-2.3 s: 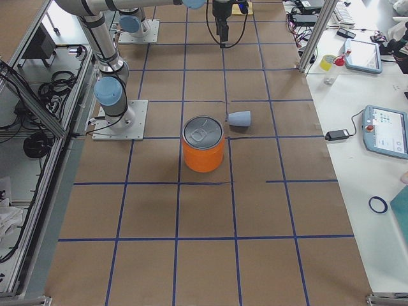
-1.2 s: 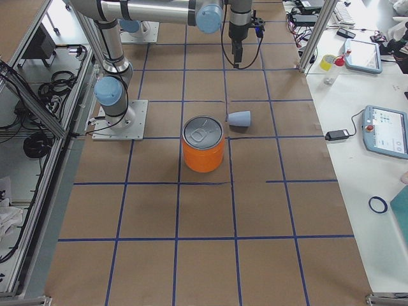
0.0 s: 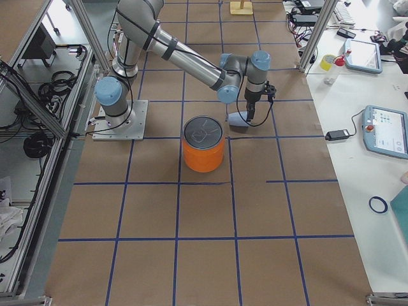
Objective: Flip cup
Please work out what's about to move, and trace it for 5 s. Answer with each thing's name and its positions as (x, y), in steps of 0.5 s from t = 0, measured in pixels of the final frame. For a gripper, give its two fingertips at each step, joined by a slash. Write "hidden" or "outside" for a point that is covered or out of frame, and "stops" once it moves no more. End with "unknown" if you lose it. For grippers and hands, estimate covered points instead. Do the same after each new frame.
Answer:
light blue cup: (240, 119) (240, 119) (240, 119) (240, 119) (240, 119) (240, 117) (241, 107) (239, 77) (231, 62) (228, 57) (228, 56)
robot's right gripper: (248, 110)/(248, 122) (246, 114)/(247, 126) (243, 115)/(244, 127) (245, 115)/(247, 127) (247, 116)/(249, 128) (247, 117)/(249, 128) (250, 103)/(253, 113) (244, 72)/(250, 80) (231, 55)/(240, 61) (224, 52)/(236, 53) (221, 55)/(234, 53)

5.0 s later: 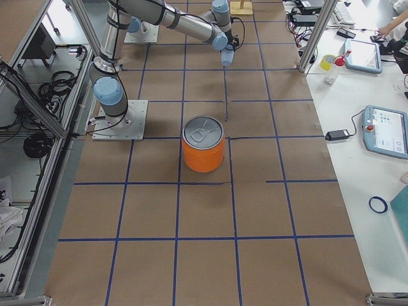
light blue cup: (228, 55) (227, 57) (227, 58) (226, 59) (227, 59) (227, 59) (227, 59) (227, 59) (227, 59) (230, 54) (237, 43)
robot's left gripper: outside outside/(227, 0) outside/(227, 0) outside/(227, 1) outside/(227, 6) (226, 21)/(229, 26) (227, 37)/(231, 40) (228, 49)/(232, 51) (227, 54)/(231, 56) (230, 56)/(231, 56) (241, 44)/(242, 44)
robot's right gripper: (222, 54)/(234, 53) (221, 57)/(233, 55) (220, 57)/(234, 56) (220, 51)/(235, 52) (217, 46)/(231, 53) (217, 39)/(228, 50) (217, 40)/(224, 52) (216, 40)/(219, 52) (215, 41)/(217, 53) (220, 39)/(223, 51) (220, 39)/(223, 51)

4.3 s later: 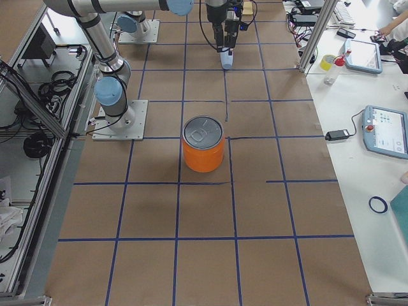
light blue cup: (227, 59) (234, 48) (241, 38) (244, 31) (246, 25) (247, 21) (244, 24) stops
robot's left gripper: (228, 56)/(231, 57) (235, 50)/(237, 51) (246, 36)/(246, 37) (253, 21)/(253, 21) (253, 21)/(253, 21) (250, 23)/(250, 23) (247, 25)/(247, 25) (246, 24)/(246, 27) (241, 7)/(242, 15) outside outside

